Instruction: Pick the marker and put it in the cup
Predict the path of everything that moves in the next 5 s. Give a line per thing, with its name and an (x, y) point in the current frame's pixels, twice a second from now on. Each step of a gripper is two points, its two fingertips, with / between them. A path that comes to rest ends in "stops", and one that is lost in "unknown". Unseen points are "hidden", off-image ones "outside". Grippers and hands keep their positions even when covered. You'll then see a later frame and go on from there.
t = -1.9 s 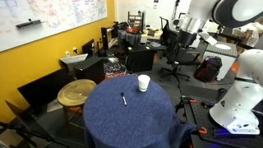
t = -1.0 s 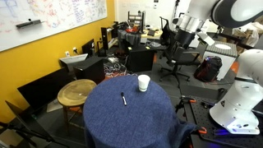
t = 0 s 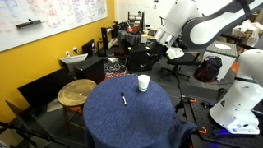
gripper: (149, 67)/(141, 70) (142, 70)/(132, 71) (141, 66)/(130, 66) (142, 68)/(131, 66) (139, 76)/(126, 74) (132, 84)/(120, 83) (130, 89)/(118, 89) (129, 91)/(117, 91) (128, 92)/(117, 92) (127, 93)/(116, 94) (127, 94)/(117, 95)

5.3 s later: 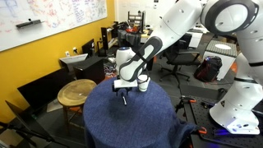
black and white marker: (124, 99) (124, 99) (123, 99) (122, 99) (120, 97) (119, 92) (122, 85) (129, 76) (135, 72) (145, 69) (149, 68)
gripper: (127, 94)/(117, 95) (126, 95)/(118, 96) (125, 96)/(118, 96) (122, 96)/(120, 96) (121, 95)/(120, 95) (118, 89)/(117, 90) (122, 81)/(121, 81) (128, 72)/(127, 72) (135, 67)/(133, 67) (145, 65)/(144, 64) (151, 62)/(150, 62)

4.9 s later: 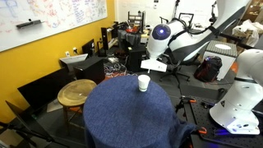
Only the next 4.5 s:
black and white marker: (149, 68) (149, 69) hidden hidden hidden hidden hidden hidden (143, 83) (143, 83)
gripper: (150, 63)/(149, 63) (151, 62)/(149, 61) (150, 65)/(148, 65) (148, 64)/(146, 64) (144, 67)/(142, 67) (144, 70)/(142, 70) (148, 70)/(139, 70) (150, 67)/(138, 67) (149, 64)/(137, 64) unknown

